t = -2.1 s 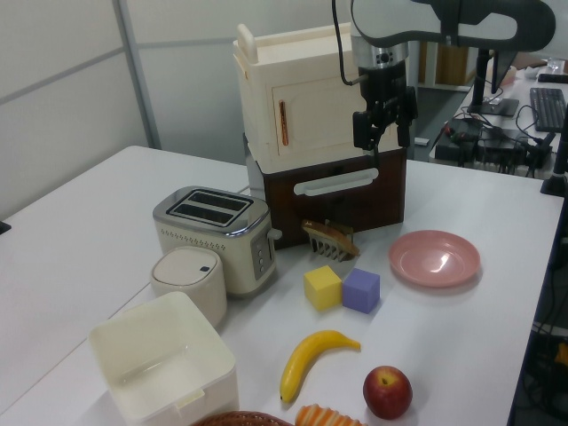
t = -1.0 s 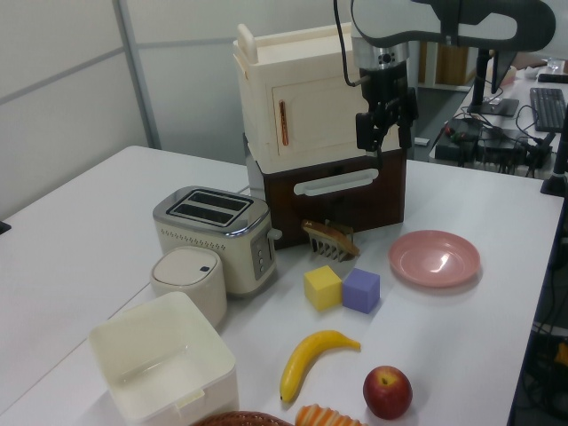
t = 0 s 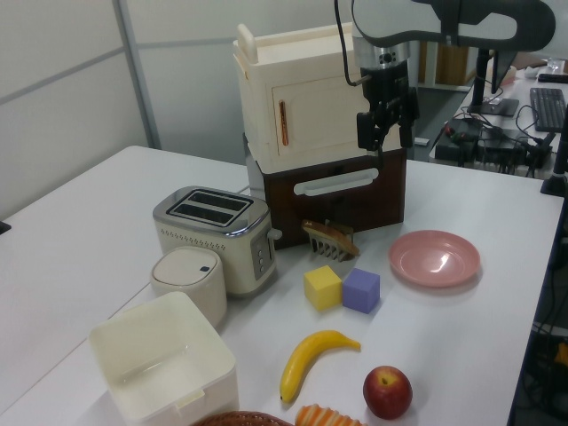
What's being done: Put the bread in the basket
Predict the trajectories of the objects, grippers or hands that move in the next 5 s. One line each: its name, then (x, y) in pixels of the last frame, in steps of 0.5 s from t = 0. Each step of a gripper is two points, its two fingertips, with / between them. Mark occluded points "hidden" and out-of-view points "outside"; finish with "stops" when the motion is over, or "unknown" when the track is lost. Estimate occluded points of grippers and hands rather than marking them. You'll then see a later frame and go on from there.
striped bread roll: (330, 420) (330, 420) (330, 420) (330, 420) (330, 420) (330, 420) (330, 420) (333, 419) (338, 415) (334, 367) (287, 374)
gripper: (406, 147)/(380, 167) (408, 146)/(381, 166) (396, 179)/(373, 202) (363, 245)/(345, 274) (335, 328)/(314, 364) (329, 370)/(307, 410) (334, 395)/outside (329, 411)/outside (323, 410)/(320, 416) (316, 347)/(312, 351) (277, 360)/(269, 366)

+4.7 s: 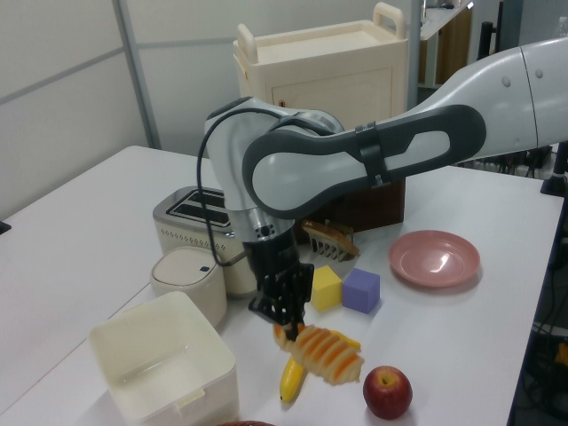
striped bread roll: (319, 351) (265, 388) (256, 397) (305, 407) (311, 417) (311, 418) (311, 418) (312, 418) (314, 420) (311, 401) (290, 399)
gripper: (301, 334)/(297, 338) (276, 362)/(256, 378) (287, 326)/(244, 359) (290, 291)/(249, 323) (308, 319)/(275, 354) (315, 338)/(288, 373) (325, 379)/(296, 413) (331, 400)/outside (318, 418)/outside (309, 401)/(306, 405) (282, 374)/(278, 378)

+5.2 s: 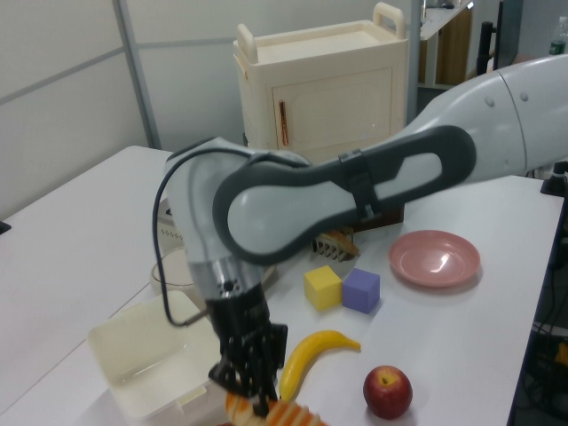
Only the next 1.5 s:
gripper: (271, 407)/(265, 413) (282, 411)/outside (303, 321)/(270, 365) (345, 212)/(316, 242)

